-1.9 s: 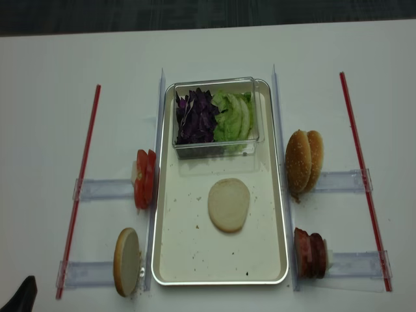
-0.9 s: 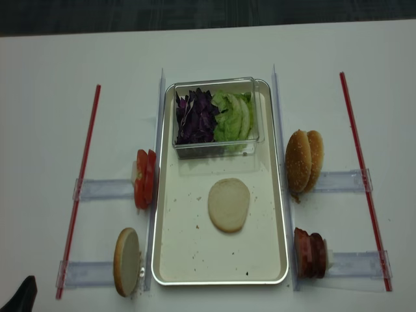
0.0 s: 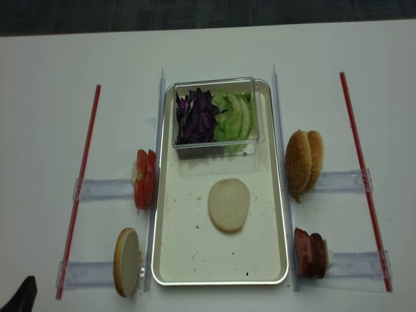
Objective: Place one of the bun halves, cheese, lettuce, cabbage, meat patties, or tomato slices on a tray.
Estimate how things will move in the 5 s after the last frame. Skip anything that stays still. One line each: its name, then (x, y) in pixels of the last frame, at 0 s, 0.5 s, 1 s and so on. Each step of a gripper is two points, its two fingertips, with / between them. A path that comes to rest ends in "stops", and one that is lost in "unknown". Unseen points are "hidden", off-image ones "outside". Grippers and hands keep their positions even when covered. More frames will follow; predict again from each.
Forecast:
right gripper: outside outside outside outside outside outside (413, 122)/(415, 122) (389, 95)/(415, 95) (372, 79)/(413, 78) (361, 71)/(409, 70) (356, 70)/(404, 69)

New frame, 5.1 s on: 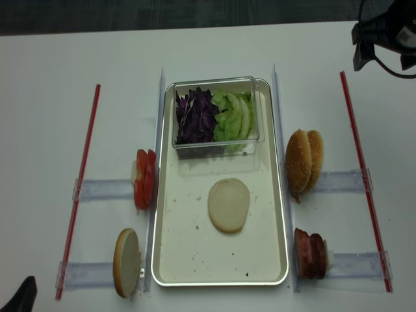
right gripper: (356, 70)/(403, 70) (355, 73)/(402, 72) (333, 71)/(380, 70) (310, 71)/(358, 69) (282, 80)/(328, 78) (255, 89)/(299, 86) (227, 98)/(270, 95) (218, 108)/(260, 106) (214, 115)/(254, 114) (213, 121)/(251, 120) (215, 120)/(249, 120)

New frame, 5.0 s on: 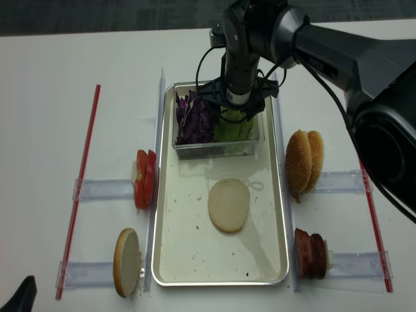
green lettuce leaf: (235, 118) (235, 119) (235, 120) (235, 119) (235, 119) (235, 120) (235, 120) (236, 120) (234, 115) (228, 101) (223, 97)
right gripper: (215, 120)/(248, 120) (218, 128)/(242, 129) (221, 131)/(239, 132) (222, 121)/(239, 122) (221, 117)/(239, 119) (219, 124)/(240, 125) (227, 126)/(234, 126) (229, 127)/(233, 127) (228, 114)/(232, 114) (224, 92)/(228, 92) (221, 89)/(225, 89)

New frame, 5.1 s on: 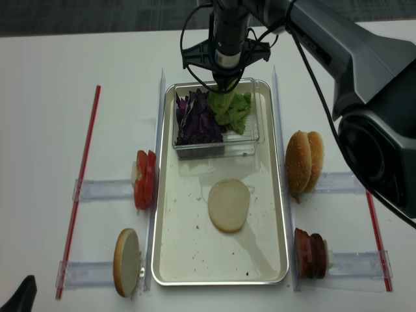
green lettuce leaf: (222, 96) (218, 91) (217, 88) (217, 84) (221, 84) (224, 91) (226, 97) (230, 113) (230, 129) (224, 164) (224, 184)
right gripper: (221, 89)/(225, 89) (219, 80)/(223, 80) (218, 76)/(222, 76) (220, 69)/(224, 69) (223, 67)/(227, 67) (224, 74)/(228, 74) (225, 81)/(229, 81) (229, 102)/(233, 102) (232, 118)/(236, 118) (227, 152)/(231, 152) (225, 173)/(229, 173)

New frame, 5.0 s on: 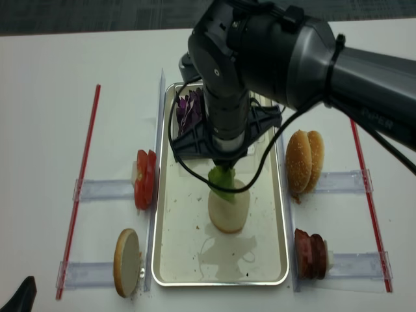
green lettuce leaf: (222, 181) (234, 203) (232, 207) (231, 213) stops
right gripper: (224, 170)/(228, 170) (233, 190)/(237, 190) (230, 194)/(234, 194) (228, 201)/(232, 201) (229, 203)/(232, 203) (229, 203)/(233, 203) (229, 206)/(233, 206) (228, 208)/(235, 207) (227, 209)/(238, 206) (222, 213)/(246, 203) (219, 209)/(247, 198)

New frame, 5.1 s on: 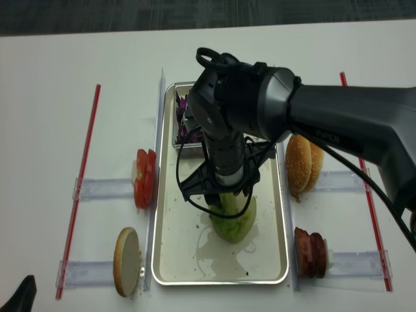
right gripper: (218, 208)/(246, 196) (214, 197)/(243, 186) (206, 179)/(238, 168) (199, 161)/(242, 154) (207, 147)/(253, 142) (249, 117)/(293, 113) (310, 78)/(354, 78) (352, 67)/(398, 70) (348, 67)/(397, 71) (350, 81)/(399, 83) (361, 116)/(410, 120)

